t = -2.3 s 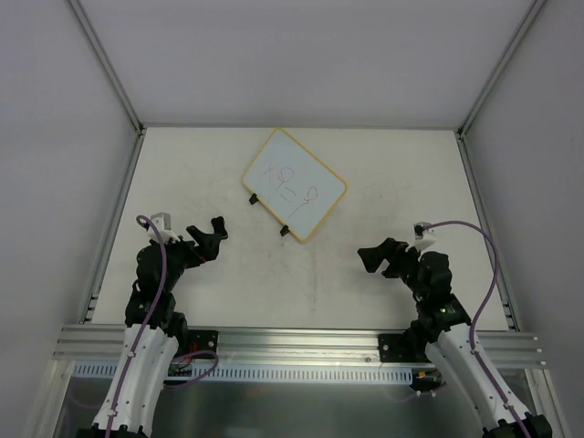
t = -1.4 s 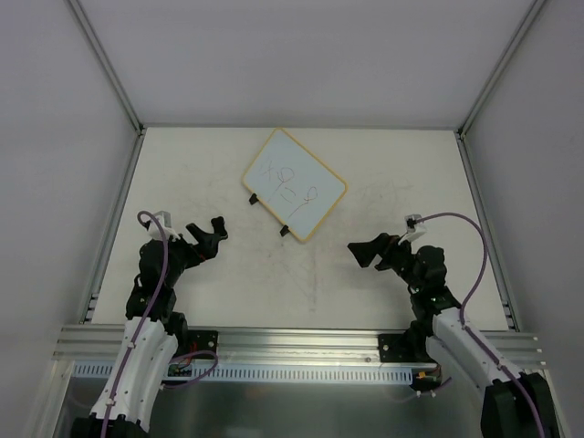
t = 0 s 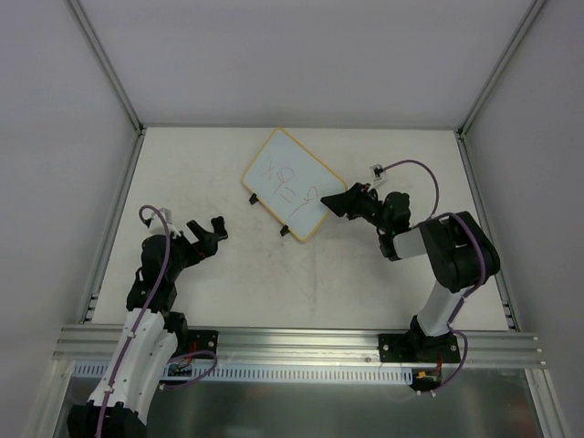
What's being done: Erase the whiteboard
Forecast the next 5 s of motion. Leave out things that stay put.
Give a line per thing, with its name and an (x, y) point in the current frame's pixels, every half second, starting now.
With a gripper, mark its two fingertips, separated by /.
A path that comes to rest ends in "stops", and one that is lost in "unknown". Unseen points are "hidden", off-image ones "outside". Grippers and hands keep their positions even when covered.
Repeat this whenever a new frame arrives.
small black eraser: (219, 228) (219, 228) (219, 228) (219, 228) (219, 228) (219, 228) (219, 228) (229, 200) (243, 169) (255, 163) (259, 168)
left gripper: (192, 221)/(219, 236) (191, 213)/(217, 232) (195, 200)/(217, 227) (222, 214)/(190, 233) (235, 223)/(197, 235) (232, 225)/(201, 234) (228, 225)/(207, 231) (234, 195)/(222, 203) (244, 164)/(238, 175) (255, 159)/(251, 170) (260, 163)/(254, 174)
right gripper: (321, 199)/(339, 216) (321, 201)/(328, 209) (321, 202)/(324, 206) stops

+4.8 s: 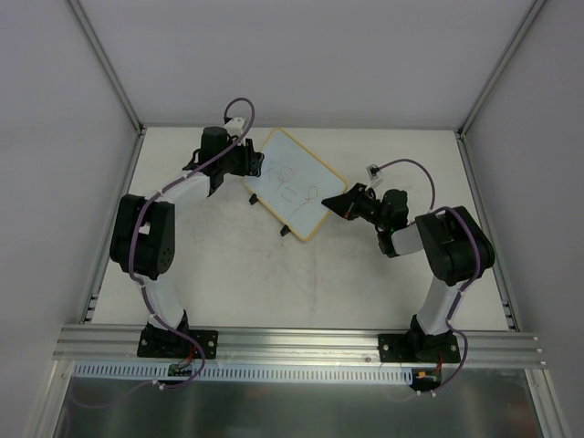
small black eraser: (258, 164) (259, 173) (262, 173) (277, 178) (306, 198) (314, 203) (314, 200) (300, 187) (262, 167) (265, 159) (280, 161)
left gripper: (259, 160)/(254, 171) (260, 168)/(255, 179) (263, 167)/(257, 178) (279, 173)/(273, 184) (308, 192)/(301, 203) (316, 197)/(308, 207) (317, 194)/(309, 204) (301, 182)/(295, 192) (262, 161)/(258, 172) (265, 155)/(260, 166) (281, 156)/(275, 167)

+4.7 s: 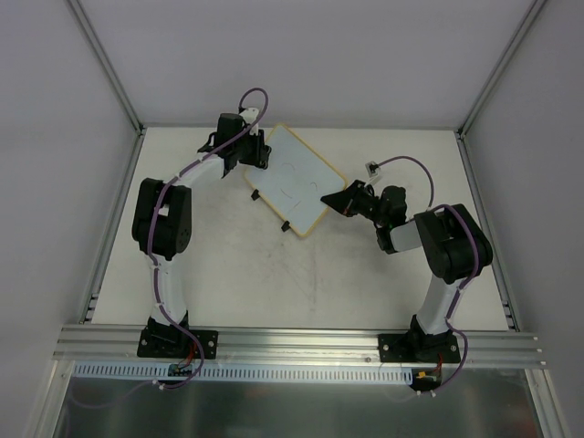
small black eraser: (266, 157) (287, 163) (309, 174) (319, 184) (308, 180) (299, 179) (304, 187) (313, 197) (308, 196) (282, 180) (255, 172)
left gripper: (266, 152)/(261, 163) (288, 158)/(282, 168) (311, 169)/(304, 179) (320, 178)/(313, 188) (311, 175)/(303, 185) (302, 175)/(295, 185) (308, 182)/(300, 192) (317, 192)/(308, 202) (310, 191)/(302, 200) (283, 175)/(276, 184) (256, 167)/(249, 176)

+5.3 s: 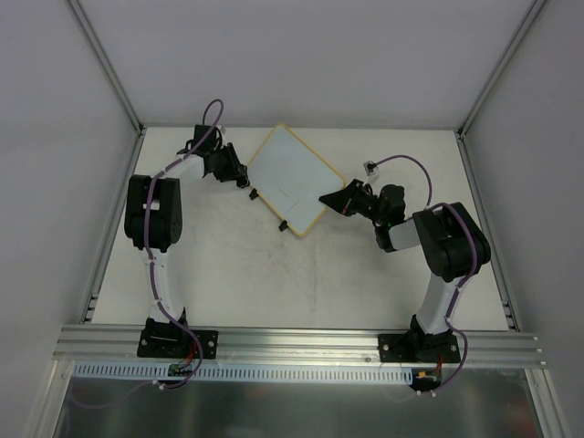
small black eraser: (242, 176) (251, 170) (275, 147) (272, 153) (262, 182) (274, 189) (289, 193) (306, 198) (311, 201) (285, 196) (265, 190)
left gripper: (244, 171)/(235, 179) (253, 164)/(245, 173) (276, 142)/(269, 150) (274, 147)/(267, 156) (263, 178)/(257, 187) (275, 184)/(269, 193) (291, 188)/(285, 198) (308, 193)/(301, 204) (312, 196)/(305, 206) (285, 192)/(280, 202) (266, 185)/(260, 195)

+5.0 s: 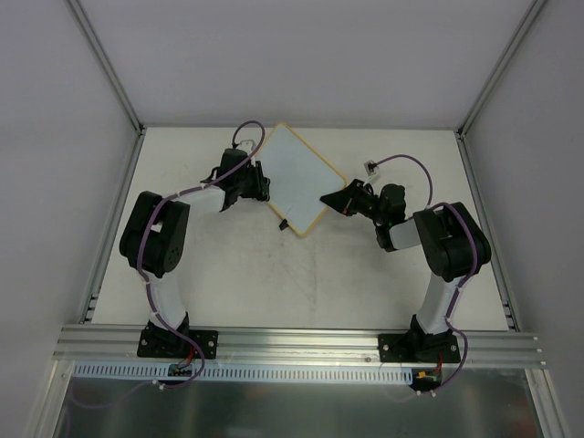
small black eraser: (264, 190) (265, 190) (280, 197) (289, 204) (295, 209) (297, 209) (290, 204) (271, 193) (265, 186) (258, 198) (255, 205)
left gripper: (265, 184)/(259, 194) (266, 184)/(261, 194) (283, 193)/(276, 203) (291, 200)/(285, 210) (298, 204)/(291, 214) (298, 203)/(293, 214) (291, 199)/(286, 209) (271, 188)/(266, 198) (266, 182)/(260, 192) (262, 194)/(252, 201) (261, 203)/(248, 205)

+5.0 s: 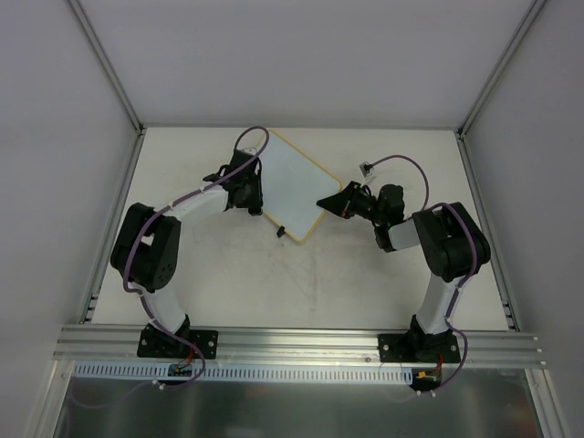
small black eraser: (255, 204) (257, 215) (258, 215) (261, 210) (267, 222) (281, 228) (280, 230) (277, 233) (278, 230) (276, 218) (260, 205)
left gripper: (261, 203)/(248, 204) (264, 214)/(251, 214) (265, 213)/(252, 212) (268, 208)/(254, 207) (274, 221)/(260, 219) (288, 227)/(274, 224) (287, 229)/(273, 225) (285, 232)/(271, 228) (285, 228)/(271, 225) (283, 216)/(270, 215) (264, 202)/(256, 208)

